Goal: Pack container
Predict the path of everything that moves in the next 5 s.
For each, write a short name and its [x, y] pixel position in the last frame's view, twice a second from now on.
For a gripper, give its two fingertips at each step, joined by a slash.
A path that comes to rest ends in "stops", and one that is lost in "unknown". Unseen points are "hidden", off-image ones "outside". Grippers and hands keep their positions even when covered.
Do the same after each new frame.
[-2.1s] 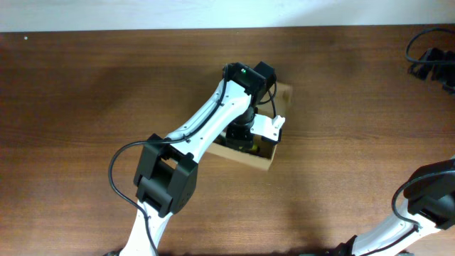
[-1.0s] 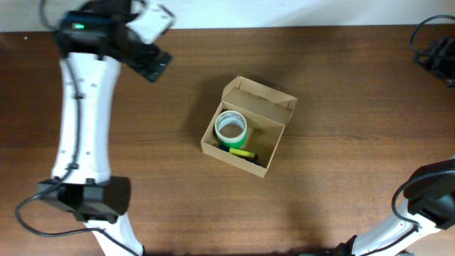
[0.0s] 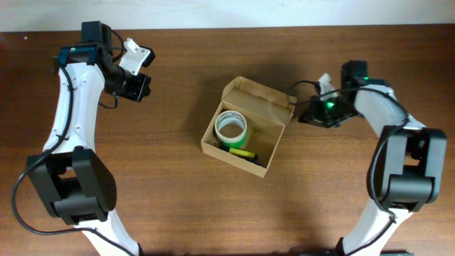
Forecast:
cardboard box with hinged lid: [249, 127] [242, 122] [241, 122] [239, 118] [237, 113] [238, 119] [241, 133] stops
robot's left gripper: [149, 92]/[149, 92] [151, 90]/[151, 90] [189, 105]/[189, 105] [211, 105]/[211, 105] [206, 85]/[206, 85] [216, 75]/[216, 75] [215, 91]/[215, 91] [195, 93]/[195, 93] [211, 129]/[211, 129] [214, 146]/[214, 146] [216, 144]/[217, 145]
robot's right gripper: [299, 119]/[299, 119] [276, 102]/[276, 102] [283, 101]/[283, 101] [275, 106]/[275, 106] [267, 88]/[267, 88] [268, 81]/[268, 81] [273, 79]/[273, 79] [290, 117]/[290, 117] [287, 127]/[287, 127] [281, 137]/[281, 137] [277, 141]/[277, 141]

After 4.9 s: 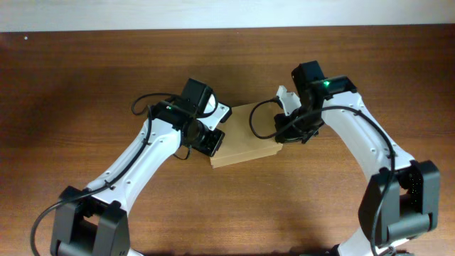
robot's left gripper: [216, 145]/[216, 145] [203, 102]/[212, 106] [114, 41]/[135, 46] [48, 101]/[76, 103] [76, 157]/[113, 156] [66, 155]/[119, 153] stops
robot's right gripper: [277, 141]/[277, 141] [283, 109]/[283, 109] [350, 42]/[350, 42] [425, 111]/[425, 111] [396, 189]/[416, 190] [370, 186]/[423, 188] [370, 186]/[423, 188] [376, 151]/[423, 164] [346, 164]/[383, 174] [344, 167]/[381, 177] [344, 168]/[380, 178]

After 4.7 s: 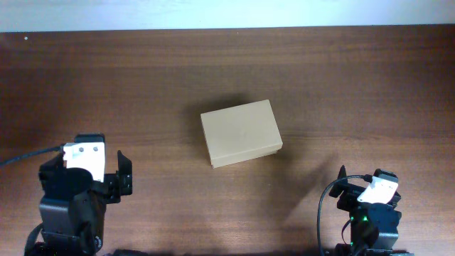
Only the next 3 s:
robot's left gripper: [66, 155]/[119, 153] [55, 149]/[109, 141] [66, 159]/[112, 144] [80, 171]/[120, 157] stops

